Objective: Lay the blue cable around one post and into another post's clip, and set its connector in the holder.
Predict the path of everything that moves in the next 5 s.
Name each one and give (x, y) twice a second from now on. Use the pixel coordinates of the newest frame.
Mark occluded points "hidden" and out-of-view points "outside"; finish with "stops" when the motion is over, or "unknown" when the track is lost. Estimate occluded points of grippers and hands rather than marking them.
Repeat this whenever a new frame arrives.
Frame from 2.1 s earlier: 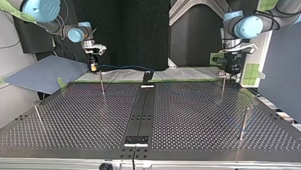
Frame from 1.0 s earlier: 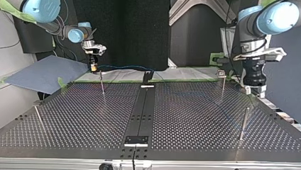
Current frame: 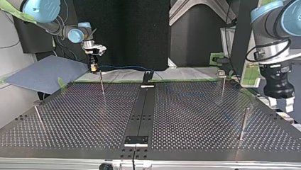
robot's left gripper: (281, 107) (271, 106) (263, 99) (260, 96) (253, 88) (255, 78) (257, 71) (258, 71) (258, 71) (248, 71) (228, 67)

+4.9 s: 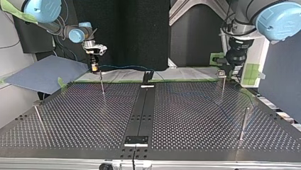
robot's left gripper: (232, 68) (208, 61) (194, 47) (189, 33) (185, 31) (171, 38) (162, 38) (158, 42) (156, 46) (155, 51) (153, 55)
robot's right gripper: (96, 68) (96, 68) (96, 67) (97, 67) (98, 67) (97, 67) (97, 67) (96, 66) (92, 64) (87, 67) (85, 66)

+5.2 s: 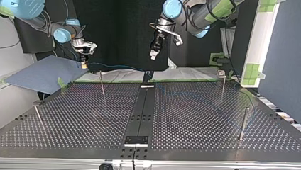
robot's left gripper: (152, 56) (150, 58) (146, 58) (140, 56) (136, 55) (141, 51) (137, 51) (132, 55) (128, 59) (131, 63) (133, 67)

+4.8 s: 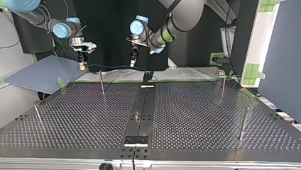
blue cable: (186, 92) (186, 92) (186, 92) (186, 92) (186, 92) (185, 92) (184, 92) (183, 92) (181, 91) (179, 91) (178, 90)
robot's left gripper: (132, 65) (135, 72) (134, 73) (135, 70) (134, 70) (133, 69) (132, 69) (124, 66) (118, 65) (118, 66) (116, 65)
robot's right gripper: (84, 67) (84, 67) (84, 67) (83, 67) (83, 67) (83, 67) (83, 67) (83, 67) (81, 67) (75, 67) (71, 68)

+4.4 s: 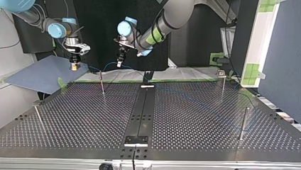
robot's left gripper: (118, 66) (117, 65) (113, 64) (113, 63) (112, 61) (114, 60) (117, 65) (118, 66) (121, 70) (119, 70) (119, 71)
robot's right gripper: (76, 67) (71, 68) (73, 69) (68, 68) (66, 67) (65, 68) (67, 68) (69, 69) (67, 69) (69, 69) (71, 69)

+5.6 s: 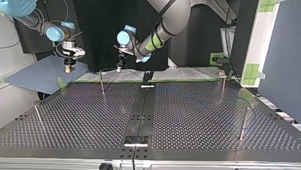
robot's left gripper: (118, 71) (120, 74) (119, 76) (117, 76) (118, 75) (119, 75) (119, 75) (119, 76) (118, 78) (118, 80) (119, 82)
robot's right gripper: (70, 70) (70, 70) (69, 72) (71, 73) (71, 75) (71, 75) (73, 73) (72, 75) (72, 77) (71, 79) (71, 81)

